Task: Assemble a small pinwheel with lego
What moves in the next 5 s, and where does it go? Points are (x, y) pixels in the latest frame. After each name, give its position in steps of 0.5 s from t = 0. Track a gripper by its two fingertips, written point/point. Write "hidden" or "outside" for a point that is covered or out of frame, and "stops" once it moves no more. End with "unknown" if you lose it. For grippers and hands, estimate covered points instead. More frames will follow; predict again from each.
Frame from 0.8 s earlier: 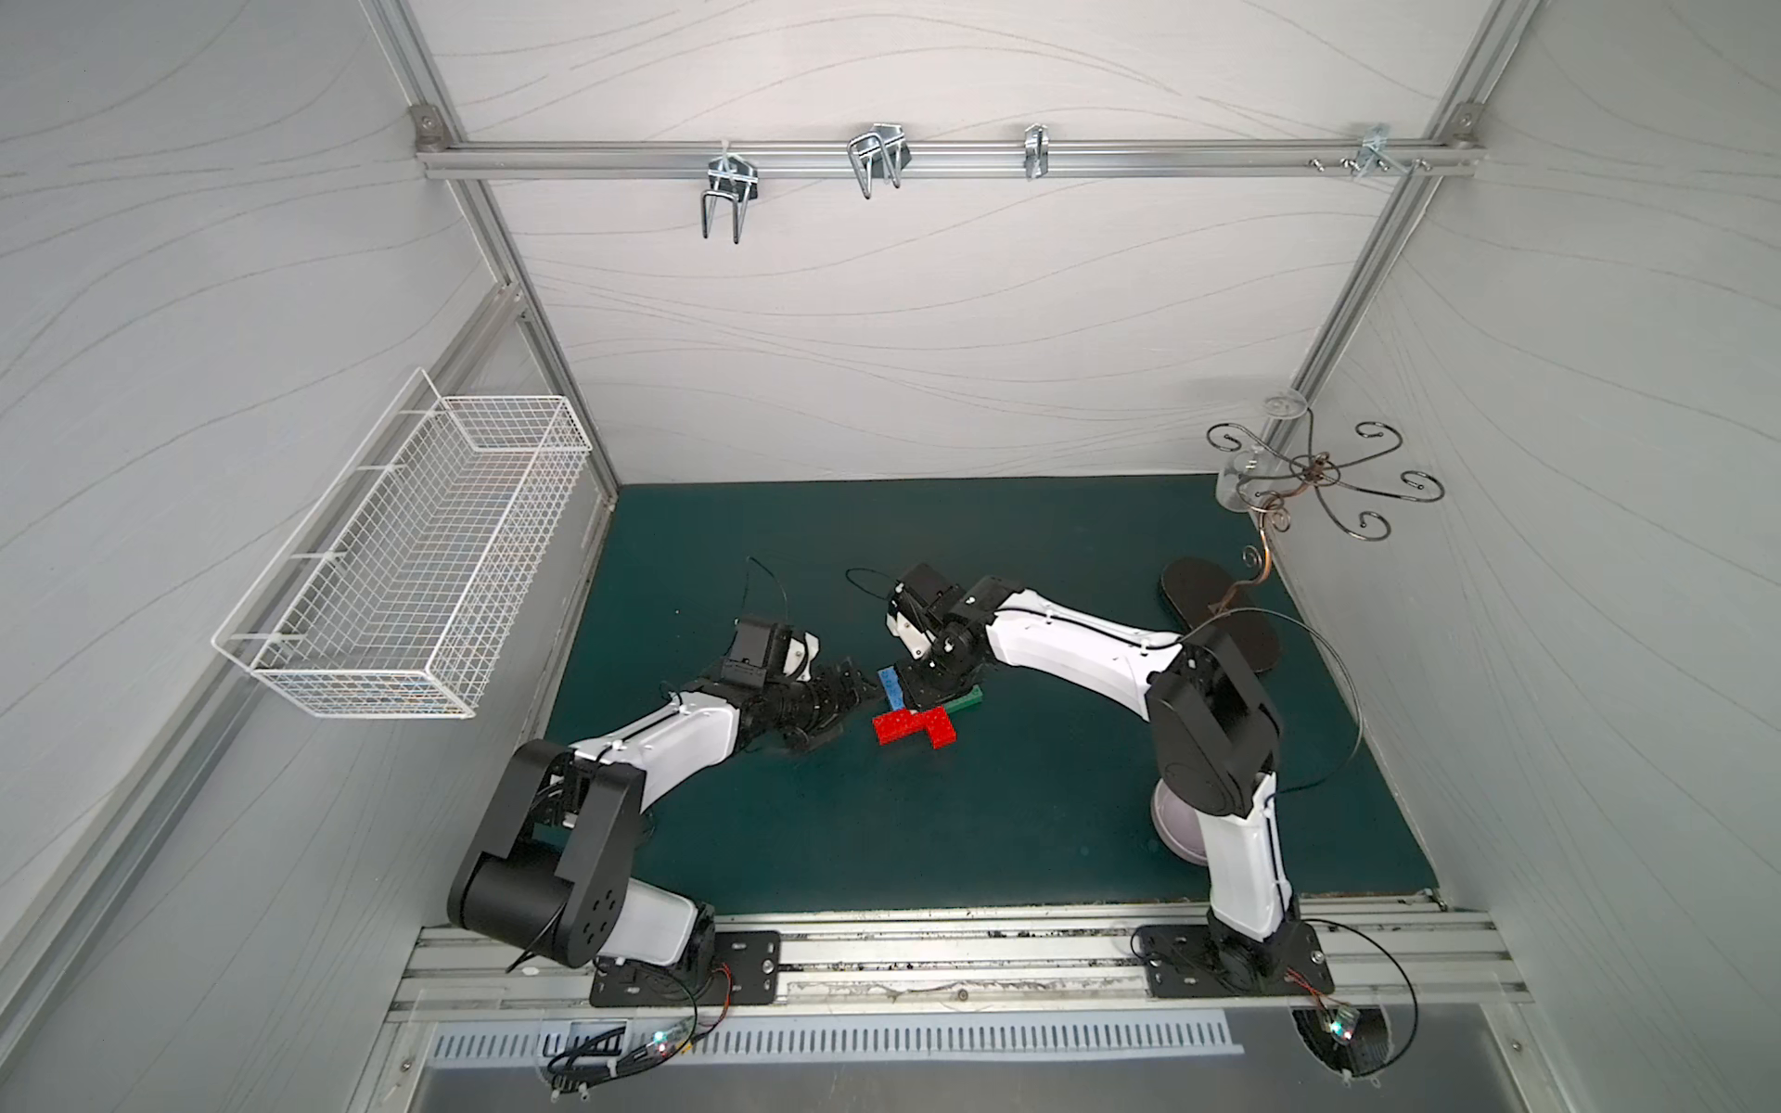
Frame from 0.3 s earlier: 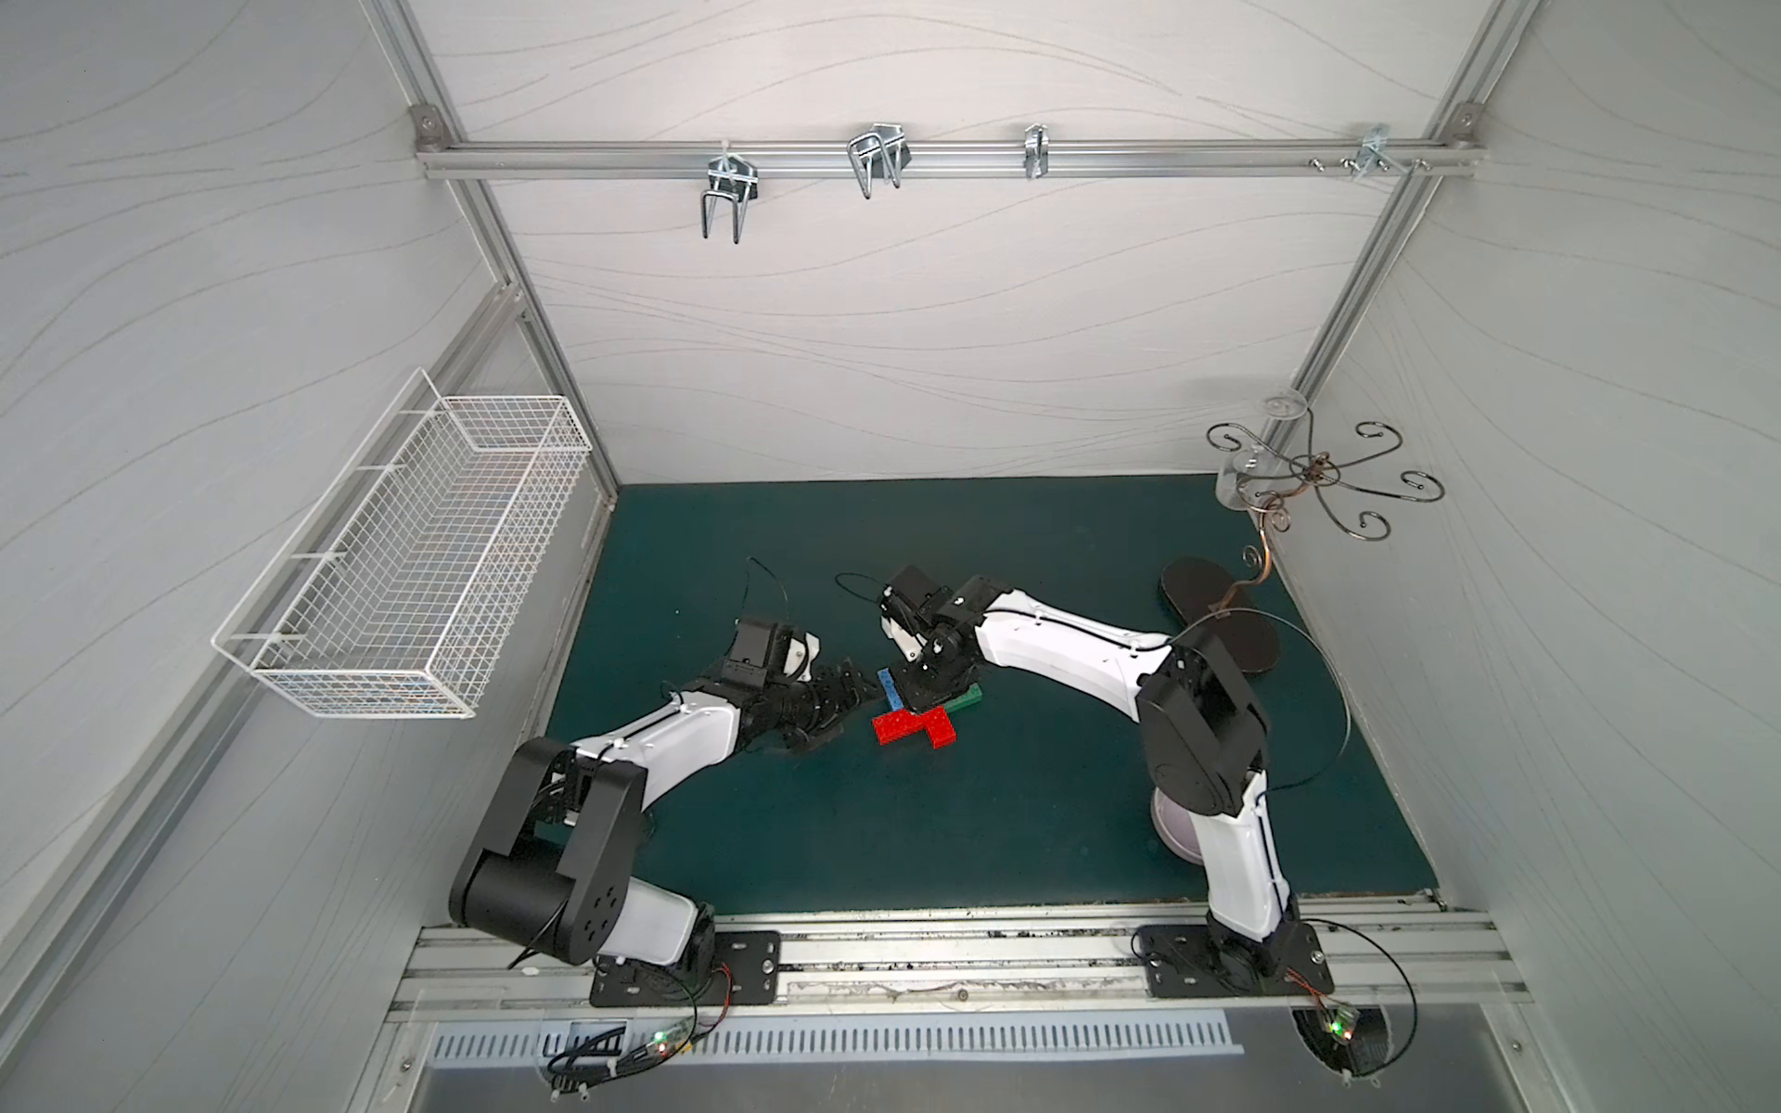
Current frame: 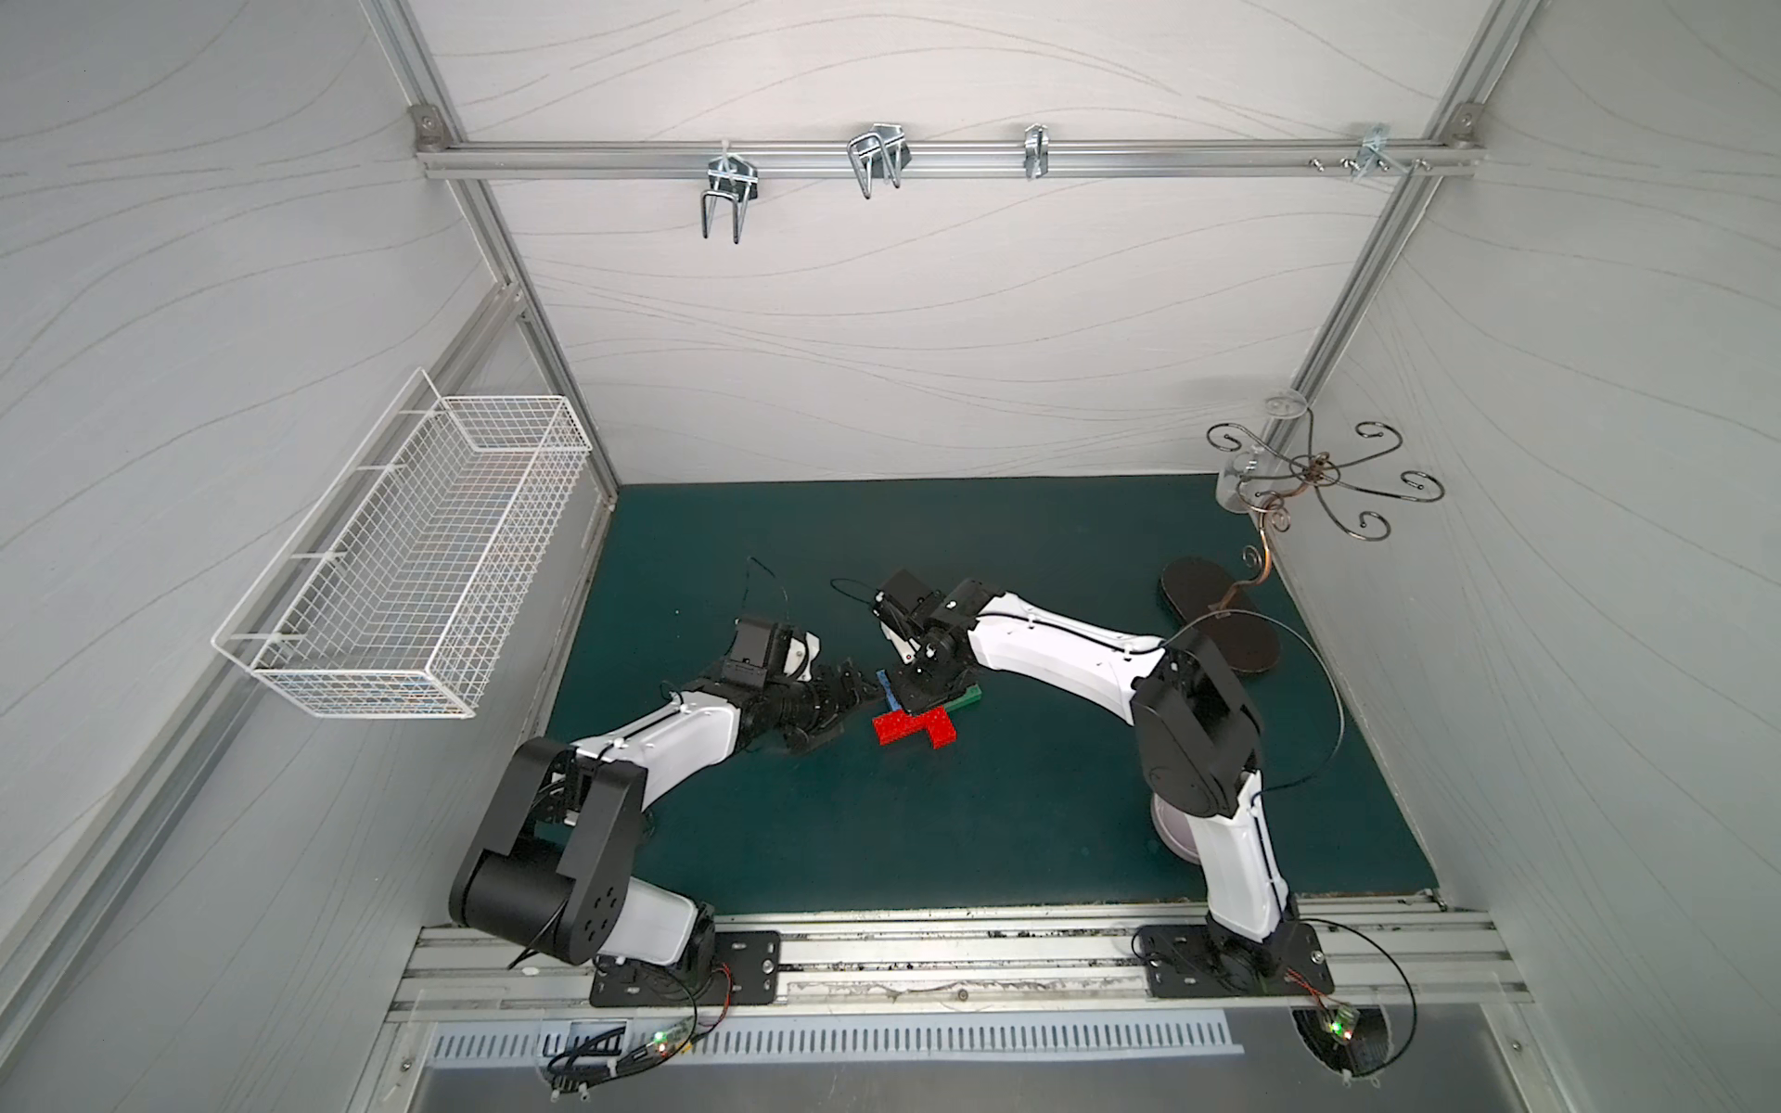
right gripper: (904, 710)/(930, 704) (904, 711)/(930, 704) (904, 712)/(930, 704) (910, 712)/(935, 704) (919, 707)/(943, 702) (920, 706)/(943, 704) (914, 709)/(939, 708) (910, 704)/(935, 704) (906, 700)/(931, 698) (910, 677)/(935, 674) (927, 658)/(949, 660)

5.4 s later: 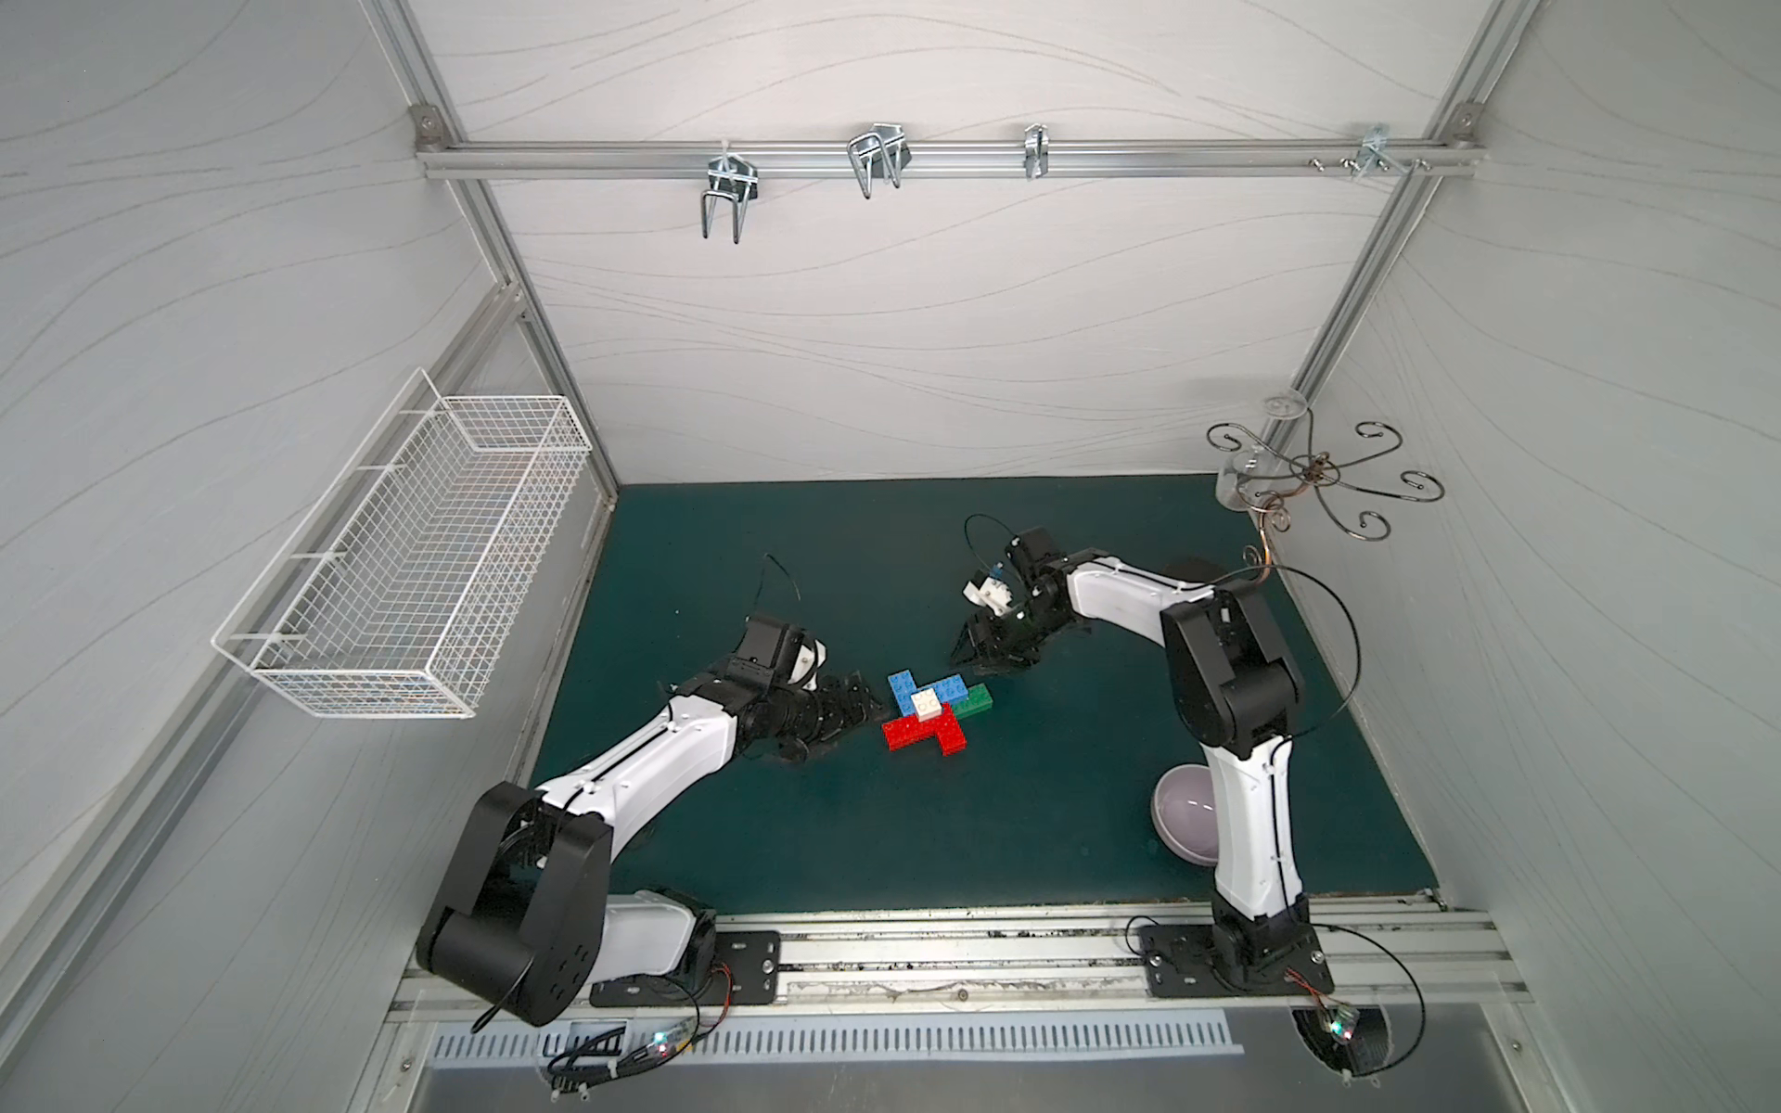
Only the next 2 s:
left gripper: (877, 718)/(882, 698) (871, 718)/(877, 698) (851, 693)/(853, 667) (801, 652)/(798, 614) (768, 688)/(765, 655)
right gripper: (952, 662)/(968, 673) (974, 698)/(988, 718) (981, 695)/(1004, 723) (1040, 627)/(1069, 672) (1119, 649)/(1127, 686)

